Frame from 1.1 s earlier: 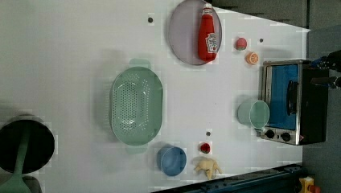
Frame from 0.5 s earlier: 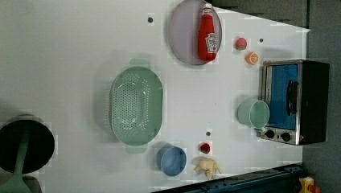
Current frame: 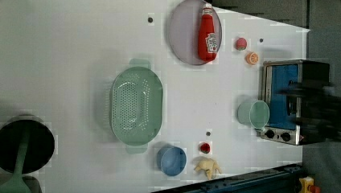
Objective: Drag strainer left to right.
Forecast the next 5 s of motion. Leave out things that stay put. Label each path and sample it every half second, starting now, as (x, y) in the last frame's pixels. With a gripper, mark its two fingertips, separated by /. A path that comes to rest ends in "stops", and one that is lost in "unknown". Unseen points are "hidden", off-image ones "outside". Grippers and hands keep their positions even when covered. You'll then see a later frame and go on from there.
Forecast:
green oval strainer: (136, 106) (136, 106) (136, 106) (140, 107) (154, 108) (172, 105) (196, 102) (215, 101) (225, 102) (230, 103) (230, 103)
black robot gripper: (277, 92)/(292, 121) (197, 100)/(209, 129) (136, 104)/(144, 131) (137, 96)/(142, 120) (153, 98)/(155, 121) (172, 96)/(174, 120) (197, 91)/(198, 113) (216, 91)/(217, 113) (227, 91)/(228, 112) (236, 92)/(240, 113) (266, 87)/(274, 110)

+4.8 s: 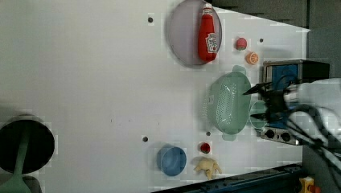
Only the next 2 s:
black robot gripper: (243, 94)/(250, 116) (301, 76)/(308, 102) (339, 76)/(336, 99) (339, 79)/(327, 102) (339, 80)/(323, 104)

